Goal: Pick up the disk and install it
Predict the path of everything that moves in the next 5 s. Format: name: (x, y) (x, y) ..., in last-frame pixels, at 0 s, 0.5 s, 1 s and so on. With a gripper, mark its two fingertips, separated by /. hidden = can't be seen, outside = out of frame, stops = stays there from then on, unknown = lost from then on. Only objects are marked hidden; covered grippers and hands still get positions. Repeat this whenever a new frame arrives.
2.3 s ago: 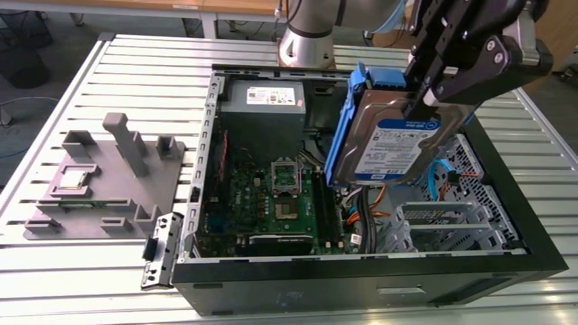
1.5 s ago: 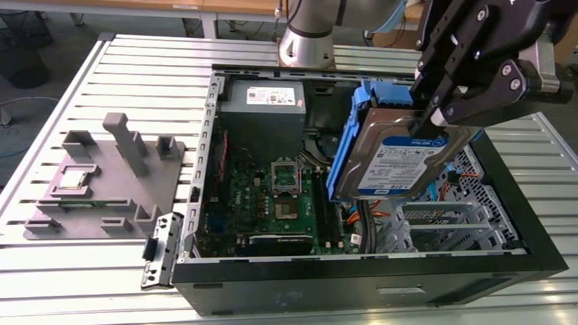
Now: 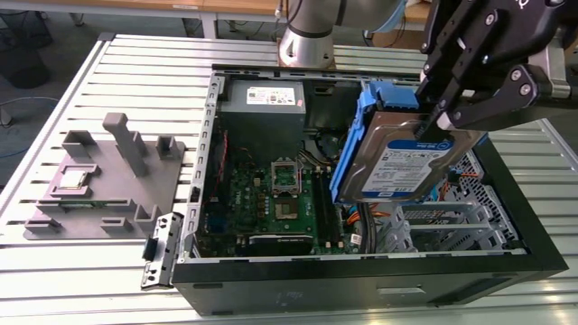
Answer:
hard disk in blue caddy: (406, 149) (415, 150) (424, 150) (434, 151) (439, 152) (439, 152) (442, 152) (446, 152) (458, 153) (468, 154) (478, 154)
gripper: (415, 112)/(423, 135) (431, 113)/(440, 135) (444, 113)/(454, 135) (449, 113)/(458, 135) (450, 113)/(460, 136) (450, 113)/(460, 136) (451, 113)/(461, 136) (459, 114)/(470, 136) (473, 114)/(484, 136) (488, 114)/(499, 136) (500, 115)/(513, 137)

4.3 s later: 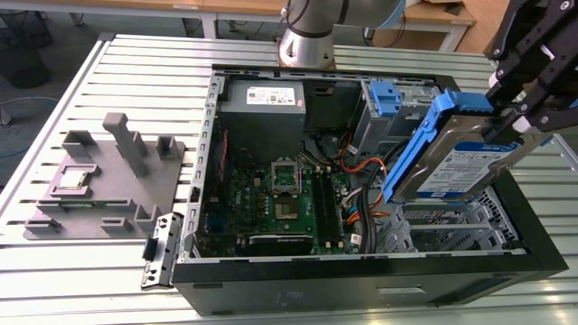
hard disk in blue caddy: (464, 153) (474, 154) (481, 156) (483, 161) (485, 166) (487, 170) (488, 174) (489, 175) (488, 177) stops
gripper: (482, 114)/(493, 136) (496, 115)/(508, 136) (504, 117)/(516, 139) (508, 125)/(521, 147) (508, 132)/(520, 154) (508, 136)/(521, 159) (513, 138)/(525, 161) (511, 142)/(524, 164) (509, 142)/(521, 164) (507, 143)/(518, 165) (504, 144)/(516, 166)

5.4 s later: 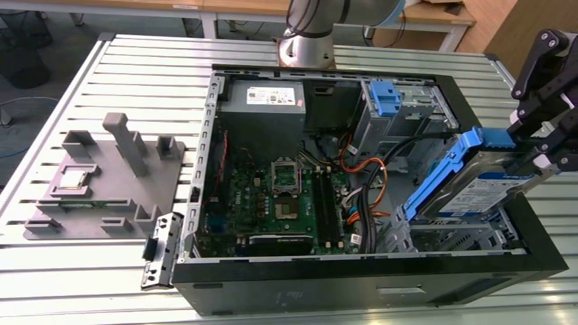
hard disk in blue caddy: (483, 179) (481, 181) (478, 184) (476, 186) (472, 190) (467, 194) (463, 198) (459, 202) (456, 205) (453, 208) (449, 211)
gripper: (503, 145)/(514, 167) (503, 146)/(514, 167) (499, 149)/(511, 171) (494, 155)/(505, 176) (489, 160)/(499, 181) (484, 166)/(494, 186) (480, 171)/(489, 191) (475, 175)/(484, 196) (471, 180)/(479, 200) (467, 184)/(475, 204) (463, 189)/(471, 208)

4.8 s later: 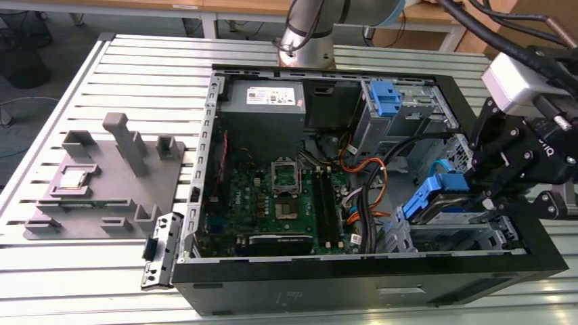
hard disk in blue caddy: (451, 209) (446, 214) (442, 219) (437, 224) (433, 228) stops
gripper: (464, 187)/(472, 207) (460, 191)/(468, 211) (458, 193)/(466, 213) (458, 193)/(466, 213) (457, 188)/(468, 218) (456, 188)/(467, 218) stops

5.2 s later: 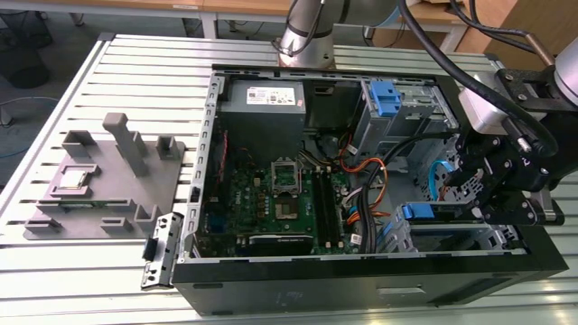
gripper: (455, 185)/(466, 214) (455, 185)/(466, 214) (457, 182)/(468, 212) (458, 180)/(469, 210) (455, 174)/(466, 202) (452, 167)/(462, 195) stops

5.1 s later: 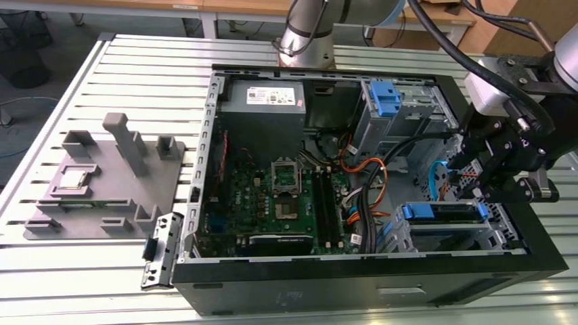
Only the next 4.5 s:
gripper: (457, 168)/(467, 195) (457, 169)/(467, 196) (457, 169)/(467, 196) (457, 171)/(466, 194) (460, 179)/(462, 186) (460, 180)/(462, 185) (461, 183)/(463, 187) (462, 189)/(463, 193) (459, 193)/(461, 197) (458, 195)/(460, 200)

